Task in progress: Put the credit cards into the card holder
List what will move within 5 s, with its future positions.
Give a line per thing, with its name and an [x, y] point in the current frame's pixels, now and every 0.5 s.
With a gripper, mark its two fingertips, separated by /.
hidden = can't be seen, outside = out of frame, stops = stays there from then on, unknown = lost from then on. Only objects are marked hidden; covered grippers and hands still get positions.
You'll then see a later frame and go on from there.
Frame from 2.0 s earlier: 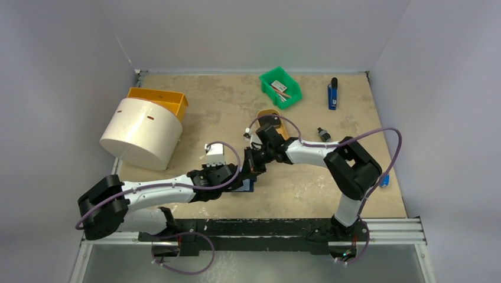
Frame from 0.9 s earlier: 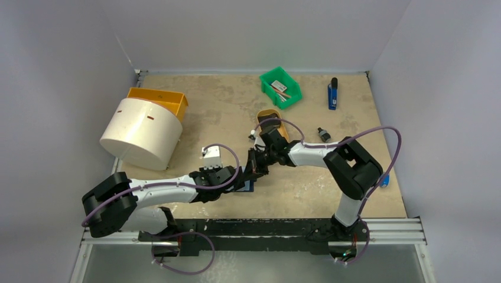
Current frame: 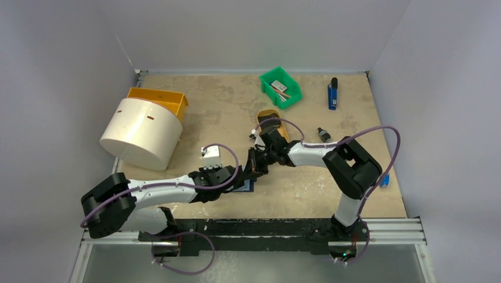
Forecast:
robot's right gripper: [241, 179]/[241, 179] [241, 180]/[241, 180] [238, 180]/[238, 180] [236, 179]/[236, 179] [234, 178]/[234, 178] [233, 177]/[233, 177] [229, 177]/[229, 177] [226, 177]/[230, 179] [224, 177]/[229, 179] [223, 175]/[228, 177] [231, 169]/[241, 169]

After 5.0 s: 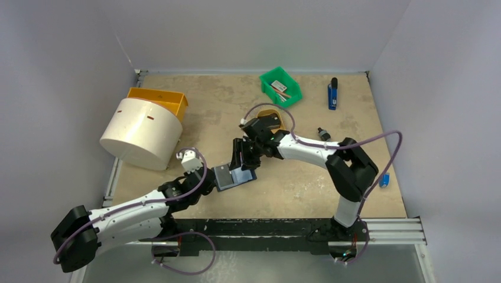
blue card holder: [234, 175] [234, 174] [234, 175] [234, 175] [238, 177] [247, 178] [246, 178] [240, 177] [231, 178] [227, 178] [227, 177]
robot's left gripper: [212, 176]/[213, 176] [207, 169]/[208, 168] [202, 170]/[207, 168] [200, 171]/[208, 168] [204, 173]/[210, 170] [216, 176]/[220, 176] [223, 172]/[226, 172] [218, 173]/[222, 173] [219, 176]/[222, 176] [219, 174]/[221, 174] [204, 172]/[206, 171]
robot's right gripper: [231, 168]/[242, 169] [250, 160]/[261, 157] [246, 160]/[258, 156] [247, 165]/[258, 161] [260, 168]/[260, 168] [274, 178]/[274, 178] [267, 173]/[267, 173] [260, 169]/[260, 169] [244, 171]/[244, 171] [240, 169]/[240, 169] [231, 168]/[231, 168]

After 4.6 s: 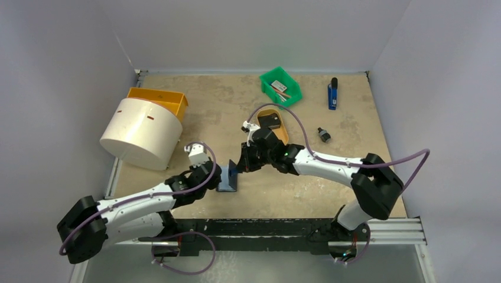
robot's left gripper: [214, 172]/[217, 171] [202, 171]/[205, 170] [200, 171]/[203, 170] [197, 170]/[200, 168] [198, 168]/[200, 166] [199, 164]/[202, 163] [217, 173]/[221, 172] [216, 176]/[218, 175] stops
robot's right gripper: [237, 168]/[237, 168] [229, 169]/[229, 169] [215, 174]/[225, 170] [227, 161]/[237, 155] [244, 179]/[248, 177] [226, 174]/[230, 173] [223, 174]/[228, 172] [222, 174]/[228, 172] [227, 170]/[237, 169] [227, 175]/[237, 177] [226, 178]/[233, 182]

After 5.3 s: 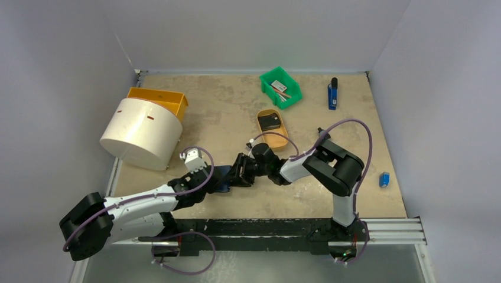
blue card holder: [222, 179] [221, 180] [222, 179] [229, 164] [251, 138] [272, 111] [278, 108] [277, 109] stops
robot's left gripper: [213, 177]/[215, 176] [213, 177]/[215, 176] [212, 178]/[214, 177] [203, 160]/[206, 158] [178, 128]/[190, 119] [226, 113]/[240, 108] [248, 112]/[260, 107] [262, 119]/[274, 114] [263, 116]/[272, 112] [262, 112]/[266, 110] [265, 112]/[266, 111]
robot's right gripper: [223, 180]/[229, 184] [219, 182]/[225, 186] [220, 186]/[220, 187] [222, 165]/[223, 165] [271, 111]/[272, 111] [283, 104]/[283, 103] [285, 106]/[286, 105] [283, 106]/[284, 106] [280, 107]/[281, 106] stops

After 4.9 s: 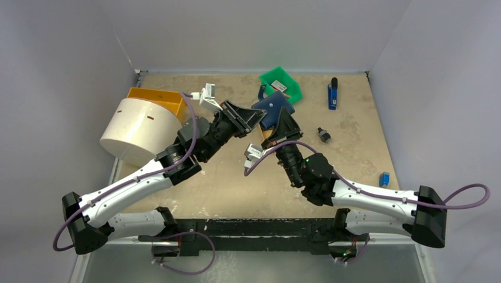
blue card holder: [273, 109] [253, 121] [231, 136] [246, 167] [252, 165] [255, 164] [255, 163] [260, 133] [259, 106] [260, 100] [263, 102]
robot's left gripper: [264, 112]/[266, 112] [240, 110]/[242, 109] [224, 138]/[226, 140] [242, 166]/[242, 170] [250, 164]/[250, 168] [249, 164]/[249, 168] [248, 160]/[248, 164] [218, 126]/[231, 142] [234, 104]/[243, 105] [249, 101]/[253, 105] [262, 109]/[264, 112]
robot's right gripper: [279, 108]/[279, 108] [262, 123]/[276, 100] [266, 137]/[277, 112] [271, 176]/[270, 151] [270, 176]/[270, 152] [265, 168]/[264, 149] [265, 164]/[264, 162] [270, 146]/[270, 145] [266, 107]/[266, 106] [271, 110]/[271, 109] [271, 110]/[271, 110]

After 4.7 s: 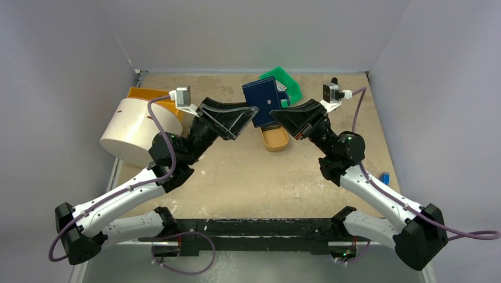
blue card holder: [262, 102] [263, 102] [258, 102] [249, 105] [230, 121] [237, 130] [239, 133] stops
robot's left gripper: [255, 103]/[258, 108] [263, 110]/[264, 113] [266, 110]/[267, 112] [245, 109]/[246, 110] [232, 128]/[234, 128] [237, 137]/[239, 137] [241, 140]/[243, 140] stops
robot's right gripper: [270, 110]/[270, 110] [271, 110]/[271, 110] [271, 110]/[270, 110] [271, 124]/[275, 116] [291, 119]/[310, 120] [284, 127]/[303, 123] [265, 132]/[272, 130] [257, 133]/[261, 132] stops

